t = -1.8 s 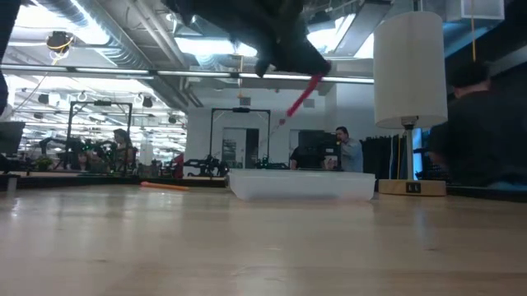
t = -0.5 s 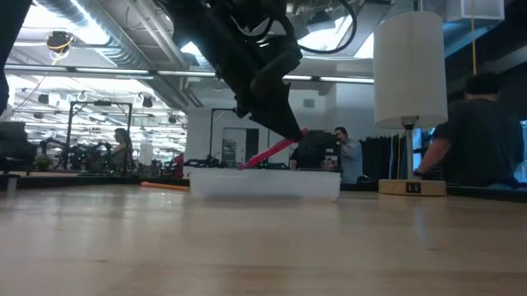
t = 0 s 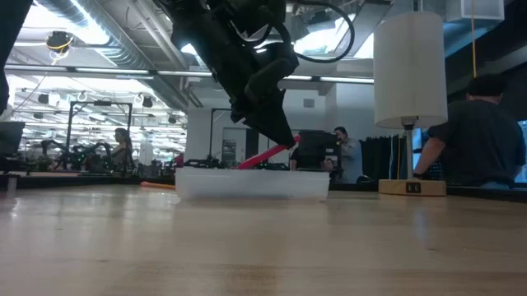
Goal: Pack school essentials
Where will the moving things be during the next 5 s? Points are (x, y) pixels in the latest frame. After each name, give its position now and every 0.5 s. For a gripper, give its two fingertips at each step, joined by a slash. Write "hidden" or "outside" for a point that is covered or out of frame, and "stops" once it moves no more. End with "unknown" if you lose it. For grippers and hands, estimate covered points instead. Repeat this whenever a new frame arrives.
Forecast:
pink pen: (257, 160) (252, 161) (250, 161) (250, 161) (268, 195) stops
robot's left gripper: (291, 143)/(291, 143) (288, 145)/(289, 145) (286, 146)/(288, 146) (286, 146)/(288, 146) (284, 144)/(288, 143) (222, 96)/(224, 92) (101, 55)/(101, 49) outside outside outside outside

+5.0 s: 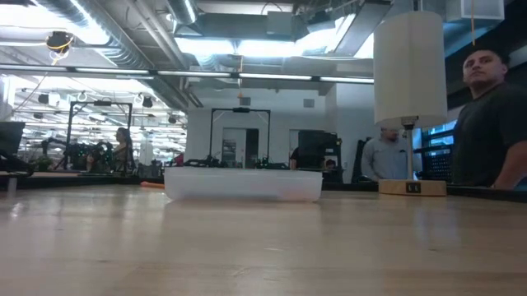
yellow and green crayon box: hidden hidden hidden hidden hidden hidden hidden hidden (48, 70) (151, 93) (196, 115)
robot's left gripper: outside outside outside outside outside outside outside outside outside (190, 103)/(180, 95) (239, 123)/(243, 122)

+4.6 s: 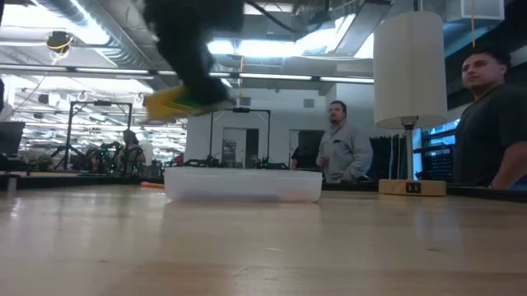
yellow and green crayon box: (188, 101) (198, 120) (209, 140) (220, 159) (219, 162) (220, 174) stops
robot's left gripper: (210, 108)/(206, 103) (239, 134)/(243, 135) (233, 157)/(239, 160) (232, 161)/(239, 164) (233, 165)/(240, 169) (230, 169)/(238, 174) (228, 142)/(238, 140) (176, 110)/(186, 113) (167, 122)/(169, 126) (155, 147)/(154, 149) (143, 165)/(144, 168)

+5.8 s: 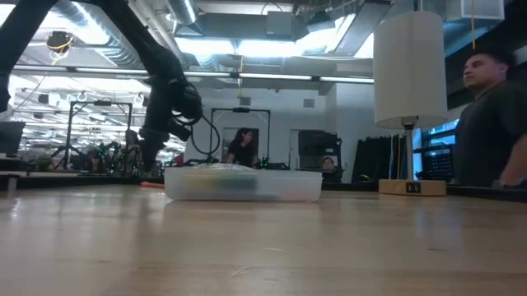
orange pencil with pink eraser: (165, 186) (167, 186) (168, 187) (162, 186) (155, 186) (151, 186) (147, 186) (143, 186) (145, 164) (147, 143) (154, 123)
robot's left gripper: (148, 167)/(147, 170) (143, 179)/(141, 183) (148, 180)/(144, 184) (144, 188)/(141, 190) (127, 186)/(127, 187) (125, 184)/(123, 186) (120, 189)/(119, 190) (116, 189)/(116, 189) (115, 177)/(115, 177) (113, 154)/(113, 154) (126, 128)/(126, 128)

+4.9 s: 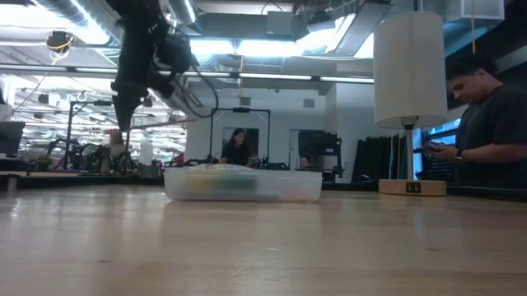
orange pencil with pink eraser: (149, 126) (183, 113) (232, 111) (243, 131) (240, 142) (240, 152) (240, 162) (240, 172) (240, 174) (245, 176) (246, 176)
robot's left gripper: (122, 130)/(122, 130) (151, 124)/(151, 124) (211, 123)/(211, 123) (213, 156)/(213, 156) (204, 165)/(204, 165) (204, 165)/(204, 165) (204, 164)/(204, 166) (255, 131)/(255, 131) (287, 157)/(288, 159) (284, 170)/(285, 173) (280, 144)/(281, 146)

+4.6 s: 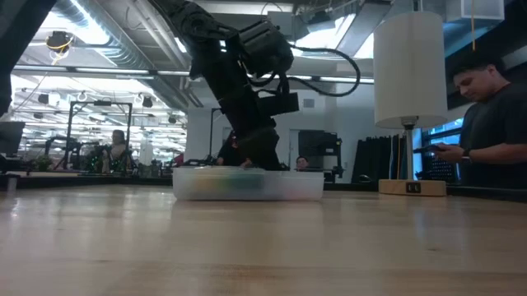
robot's left gripper: (281, 172)/(282, 175) (276, 130)/(277, 131) (244, 46)/(242, 44) outside outside outside outside outside outside outside outside

